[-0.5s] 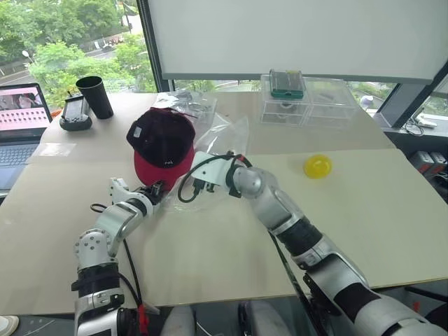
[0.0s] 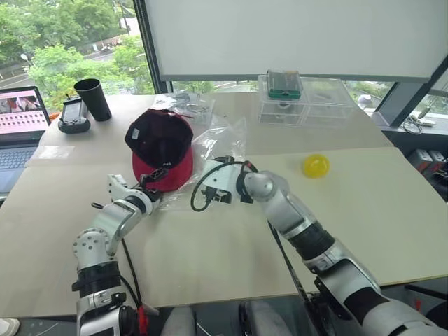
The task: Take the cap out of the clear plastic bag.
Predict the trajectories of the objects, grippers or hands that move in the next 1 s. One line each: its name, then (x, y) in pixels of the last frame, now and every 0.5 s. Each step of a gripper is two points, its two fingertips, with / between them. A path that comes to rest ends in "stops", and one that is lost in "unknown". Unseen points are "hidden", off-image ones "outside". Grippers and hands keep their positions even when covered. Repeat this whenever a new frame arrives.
clear plastic bag: (209, 167) (199, 167) (203, 167)
left gripper: (167, 170)/(162, 193) (137, 192)/(130, 214) (97, 215)/(62, 218)
right gripper: (212, 161)/(202, 190) (232, 165)/(219, 191) (297, 162)/(274, 176)

